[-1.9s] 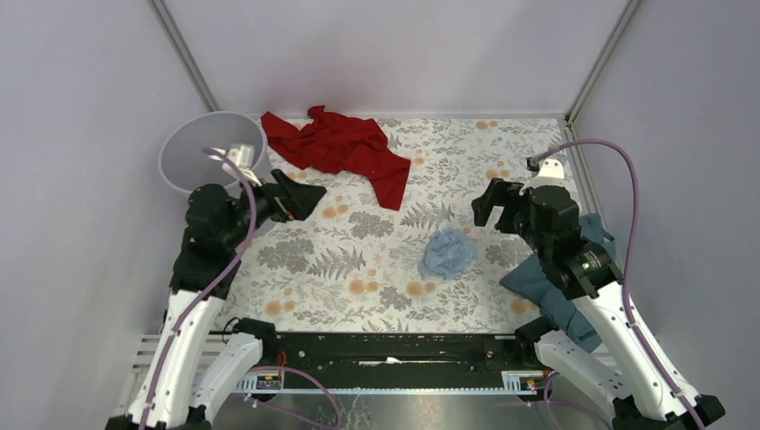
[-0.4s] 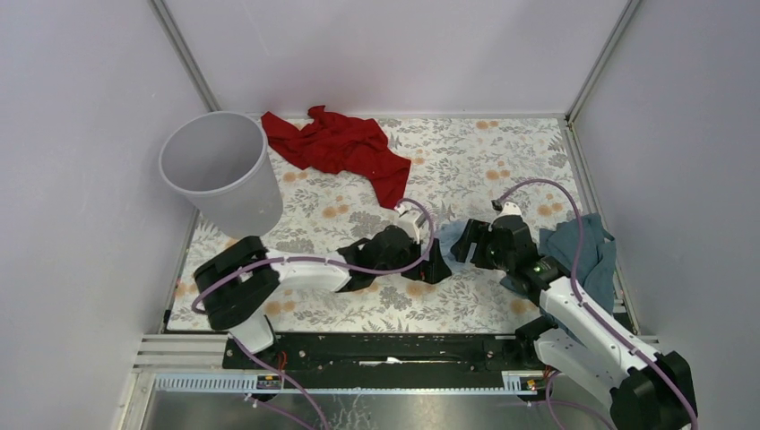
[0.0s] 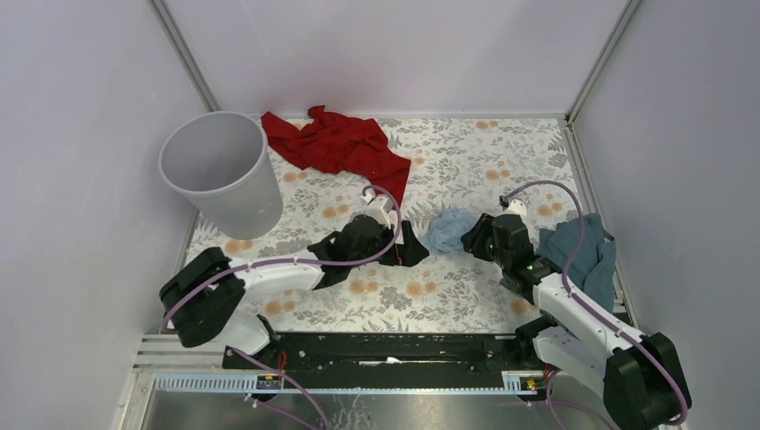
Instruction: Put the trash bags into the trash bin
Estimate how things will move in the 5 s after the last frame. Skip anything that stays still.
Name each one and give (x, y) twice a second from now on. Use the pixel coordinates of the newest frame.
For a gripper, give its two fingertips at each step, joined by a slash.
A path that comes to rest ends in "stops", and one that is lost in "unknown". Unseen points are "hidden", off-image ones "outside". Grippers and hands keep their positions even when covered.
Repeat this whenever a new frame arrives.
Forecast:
light blue plastic trash bag: (450, 232) (449, 227) (442, 227) (414, 237) (398, 248) (401, 260) (404, 268) (405, 272) (404, 273) (409, 253) (408, 248)
robot's left gripper: (403, 250)/(428, 252) (411, 231)/(430, 227) (411, 228)/(411, 228) (362, 222)/(362, 222) (361, 236)/(361, 236) (372, 244)/(372, 244) (374, 265)/(374, 265) (364, 276)/(364, 276) (367, 283)/(367, 283) (350, 257)/(372, 257) (372, 241)/(399, 243)
robot's right gripper: (463, 237)/(472, 240) (463, 234)/(464, 234) (464, 233)/(464, 233) (456, 247)/(457, 247) (433, 252)/(452, 247) (415, 252)/(433, 244) (408, 253)/(412, 255) (417, 247)/(436, 245) (409, 264)/(415, 264) (423, 238)/(423, 238) (420, 240)/(420, 240)

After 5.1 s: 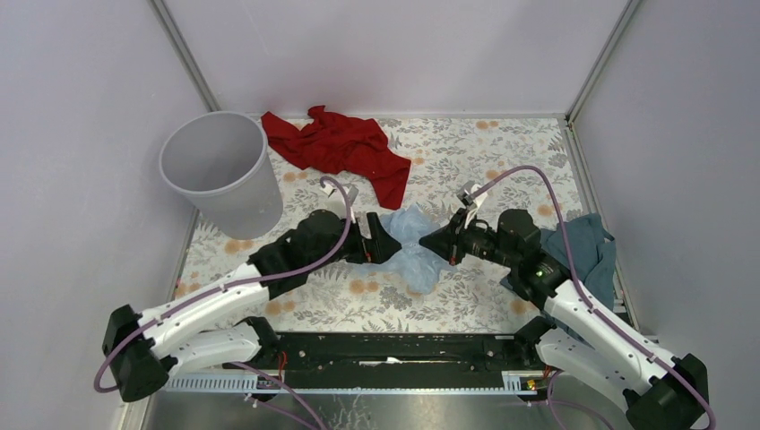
light blue plastic trash bag: (407, 248) (405, 251) (429, 232) (409, 264) (405, 271) (392, 260) (356, 240) (368, 257) (381, 267) stops
robot's left gripper: (372, 242)/(399, 244) (349, 249)/(355, 249) (329, 253)/(329, 253) (331, 244)/(360, 245) (353, 263)/(375, 266) (321, 233)/(321, 233) (332, 184)/(332, 184) (396, 222)/(396, 222) (415, 236)/(424, 236) (370, 207)/(401, 212) (344, 232)/(369, 234)
robot's right gripper: (420, 240)/(420, 240) (427, 242)/(427, 242) (460, 220)/(460, 220) (432, 249)/(432, 249) (429, 253)/(429, 253) (449, 241)/(450, 241) (420, 239)/(446, 237) (411, 260)/(433, 256) (416, 253)/(435, 253) (430, 245)/(456, 251) (412, 248)/(439, 244)

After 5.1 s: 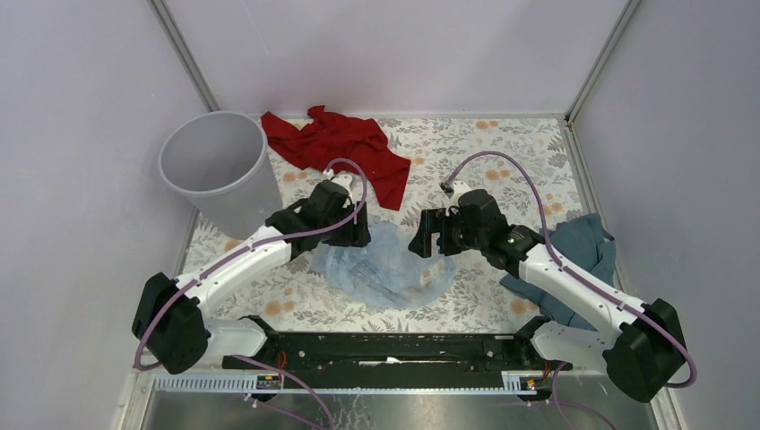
light blue plastic trash bag: (382, 266) (385, 267) (382, 266) (379, 266) (379, 265) (375, 258) (369, 247) (368, 247) (365, 234) (391, 220) (408, 227)
robot's left gripper: (347, 236)/(369, 238) (327, 236)/(358, 236) (345, 247)/(348, 247) (332, 238)/(360, 239) (326, 248)/(346, 247) (344, 237)/(344, 237) (339, 209)/(339, 209) (357, 208)/(357, 208) (404, 199)/(404, 199) (377, 208)/(377, 208) (374, 218)/(374, 218)
robot's right gripper: (410, 247)/(436, 242) (383, 257)/(401, 250) (373, 255)/(389, 254) (392, 252)/(406, 254) (392, 253)/(406, 254) (393, 251)/(406, 253) (391, 243)/(409, 244) (389, 234)/(406, 229) (346, 238)/(361, 237) (400, 223)/(430, 218) (463, 211)/(497, 214)

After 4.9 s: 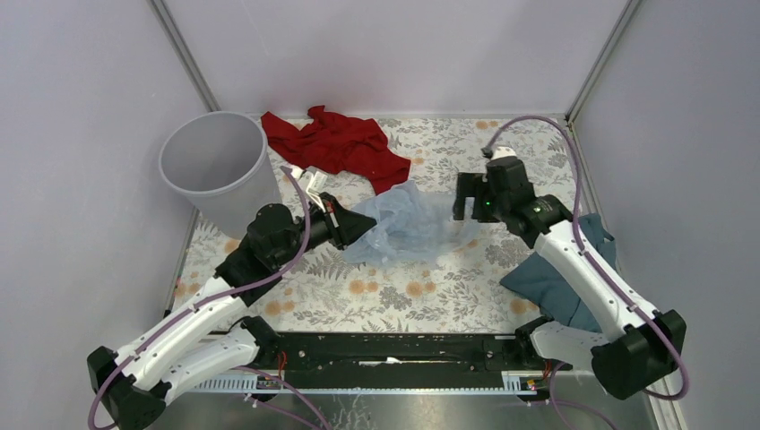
light blue plastic trash bag: (407, 226) (410, 234) (409, 234) (425, 208) (425, 213) (421, 217) (418, 215) (413, 203) (426, 119) (421, 94) (425, 97)
robot's left gripper: (375, 219)/(375, 219) (373, 231)/(373, 231) (372, 235)/(372, 235) (376, 227)/(378, 228) (340, 224)/(371, 228) (370, 183)/(399, 190) (376, 202)/(404, 213) (365, 204)/(365, 204) (386, 101)/(386, 101) (361, 173)/(361, 173) (306, 92)/(306, 92)
robot's right gripper: (455, 208)/(490, 208) (466, 221)/(494, 228) (455, 220)/(458, 220) (468, 169)/(468, 169) (456, 203)/(456, 203) (455, 205)/(455, 205) (455, 206)/(455, 206) (459, 209)/(459, 209) (471, 93)/(471, 93) (442, 197)/(442, 197) (476, 123)/(476, 123)

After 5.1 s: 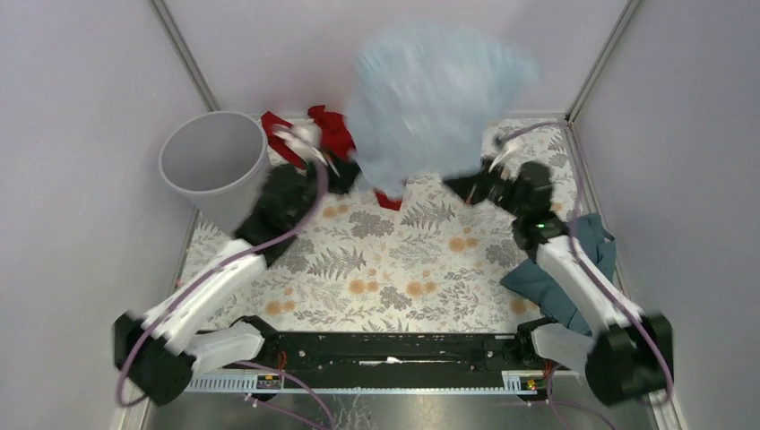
light blue plastic trash bag: (429, 103) (411, 157) (409, 148) (404, 156) (409, 188) (396, 178) (408, 191) (399, 201) (382, 212) (385, 234) (394, 239)
robot's left gripper: (362, 163)/(362, 163) (344, 102)/(344, 102) (353, 228)/(353, 228) (327, 141)/(327, 141) (361, 152)/(361, 152) (355, 200)/(355, 200) (347, 157)/(347, 157) (353, 153)/(353, 153) (369, 174)/(369, 174) (422, 188)/(422, 188) (442, 187)/(442, 187)
robot's right gripper: (444, 179)/(444, 179) (473, 111)/(473, 111) (446, 239)/(446, 239) (476, 164)/(476, 164) (465, 163)/(465, 163) (465, 232)/(465, 232) (465, 186)/(465, 186) (464, 158)/(464, 158) (419, 197)/(419, 197) (413, 212)/(424, 202) (402, 227)/(417, 216)

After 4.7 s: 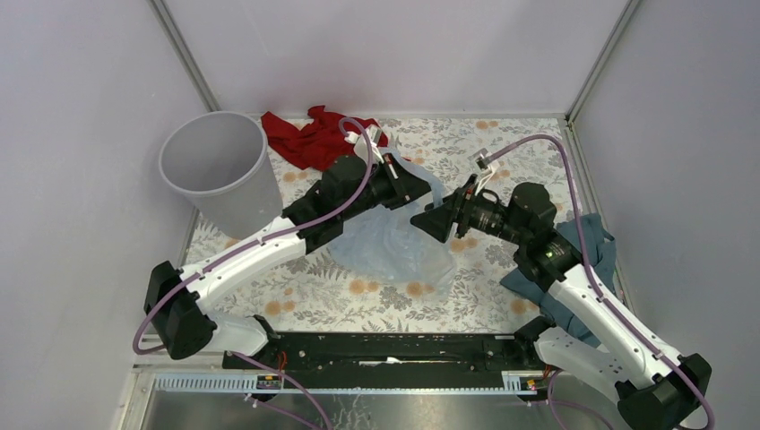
light blue plastic trash bag: (393, 234) (394, 241) (403, 232) (374, 234) (376, 249) (392, 255) (397, 256) (400, 252) (397, 238) (400, 242) (400, 235)
robot's left gripper: (431, 184)/(431, 184) (444, 188)/(445, 188) (383, 181)/(409, 187) (261, 175)/(293, 179) (337, 189)/(372, 193) (367, 237)/(391, 237) (359, 261)/(379, 259) (390, 235)/(412, 251) (418, 261)/(445, 281) (411, 243)/(435, 259) (396, 216)/(423, 242)
robot's right gripper: (411, 219)/(425, 207) (403, 227)/(412, 221) (407, 216)/(407, 216) (338, 204)/(338, 204) (425, 233)/(425, 233) (445, 240)/(445, 240) (452, 241)/(452, 241) (451, 240)/(451, 240) (433, 227)/(433, 227) (416, 226)/(416, 226) (404, 205)/(404, 205)

